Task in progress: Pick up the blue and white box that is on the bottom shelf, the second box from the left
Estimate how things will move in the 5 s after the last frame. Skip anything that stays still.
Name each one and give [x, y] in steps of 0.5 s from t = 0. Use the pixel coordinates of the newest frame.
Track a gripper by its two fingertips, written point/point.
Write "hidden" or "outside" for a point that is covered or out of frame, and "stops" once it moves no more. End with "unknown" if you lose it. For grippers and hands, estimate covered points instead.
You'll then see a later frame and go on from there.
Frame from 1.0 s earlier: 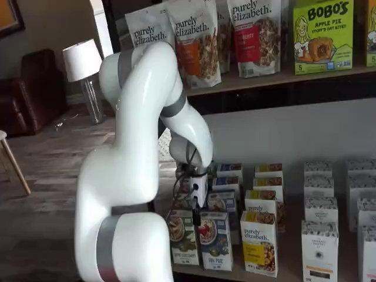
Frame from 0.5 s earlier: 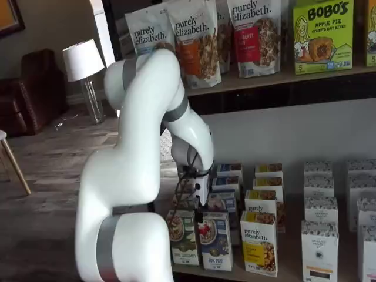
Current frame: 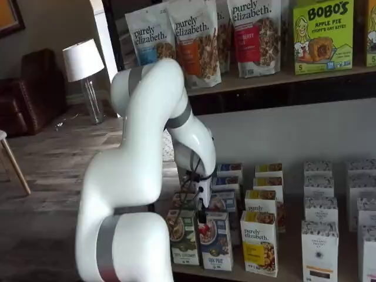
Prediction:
blue and white Flax Plus box: [216, 241] [216, 241] [216, 241] [216, 241] [216, 241] [215, 241] [215, 242] [215, 242] [215, 243] [214, 244] [209, 246]
gripper: [202, 221]/[207, 202] [207, 222]/[210, 204] [210, 224]/[213, 206] [212, 227]/[216, 210] [212, 229]/[215, 212] [212, 228]/[215, 216] [212, 229]/[215, 216] [211, 229]/[214, 218] [212, 228]/[214, 219] [210, 229]/[212, 220] [205, 231]/[207, 221]

